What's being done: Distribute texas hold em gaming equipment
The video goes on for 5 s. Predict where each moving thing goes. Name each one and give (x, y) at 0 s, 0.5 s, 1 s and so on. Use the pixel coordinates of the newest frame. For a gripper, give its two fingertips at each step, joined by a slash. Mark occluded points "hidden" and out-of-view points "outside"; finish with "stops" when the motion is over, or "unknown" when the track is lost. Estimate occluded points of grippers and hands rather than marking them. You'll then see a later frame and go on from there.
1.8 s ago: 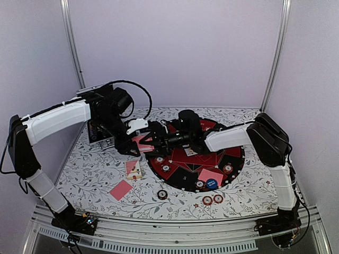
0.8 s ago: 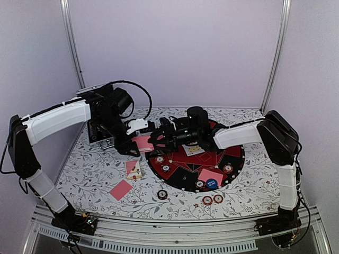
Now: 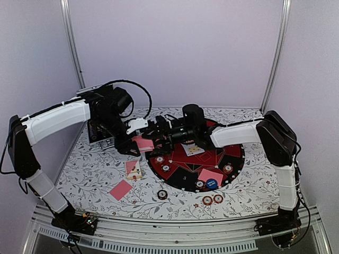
red-backed playing card: (142, 142) (144, 142) (146, 141) (150, 141) (157, 141) (164, 142) (177, 145) (189, 150) (193, 153) stops
robot's right gripper: (142, 137)/(147, 149) (134, 141)/(139, 153) (137, 143)/(140, 153) (145, 140)/(147, 147) (153, 140)/(155, 144) (163, 139)/(164, 143) (177, 144)/(178, 146) (193, 149)/(193, 150) (193, 148)/(196, 152) (196, 144)/(203, 149) (192, 127)/(200, 134)

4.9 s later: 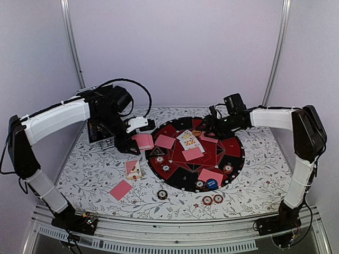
robot's right gripper: (195, 130)/(203, 136) (159, 136)/(166, 147) (143, 137)/(150, 150) (133, 141)/(139, 154) (134, 141)/(140, 153) (141, 139)/(145, 148) (147, 139)/(150, 146) (151, 139)/(153, 144) (155, 143)/(157, 146) (162, 134)/(164, 141) (155, 134)/(157, 141)

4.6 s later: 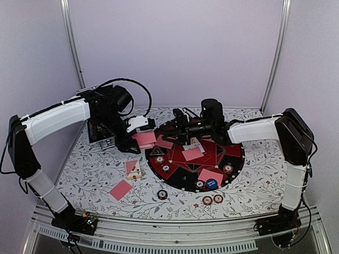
red-backed card deck: (143, 142) (143, 142) (143, 142) (143, 142) (142, 142) (142, 142) (142, 142) (142, 142) (141, 142) (132, 144) (126, 147)
red-backed playing card: (145, 139) (145, 139) (145, 139) (146, 139) (164, 140) (185, 147) (192, 152) stops
robot's left gripper: (137, 141)/(139, 152) (137, 141)/(139, 152) (137, 140)/(139, 152) (137, 141)/(139, 152) (136, 142)/(138, 153) (136, 142)/(138, 153) (136, 142)/(138, 153) (136, 142)/(138, 153) (136, 142)/(138, 153) (119, 143)/(123, 152) (109, 150)/(114, 159)
robot's right gripper: (160, 131)/(163, 139) (154, 135)/(155, 141) (153, 137)/(153, 140) (153, 139)/(153, 139) (175, 142)/(175, 142) (197, 146)/(197, 147) (198, 151)/(198, 151) (200, 155)/(201, 155) (199, 149)/(205, 153) (203, 131)/(216, 140) (208, 130)/(222, 139)

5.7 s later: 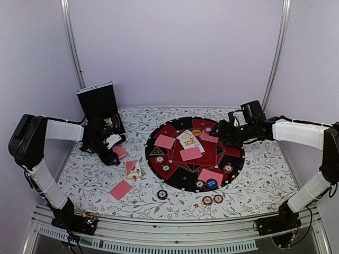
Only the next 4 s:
red-backed card deck: (119, 152) (121, 155) (118, 158) (116, 158) (114, 158) stops
robot's left gripper: (112, 155)/(118, 162) (114, 157)/(121, 164) (111, 153)/(121, 165) (109, 138)/(119, 151) (85, 113)/(101, 121) (88, 126)/(104, 131) (89, 130)/(106, 134) (84, 130)/(101, 134) (83, 130)/(100, 133)
robot's right gripper: (210, 134)/(223, 143) (211, 132)/(224, 142) (212, 131)/(225, 142) (213, 130)/(227, 140) (240, 122)/(257, 129) (265, 127)/(285, 133) (268, 129)/(286, 135) (261, 127)/(279, 129) (260, 128)/(277, 130)

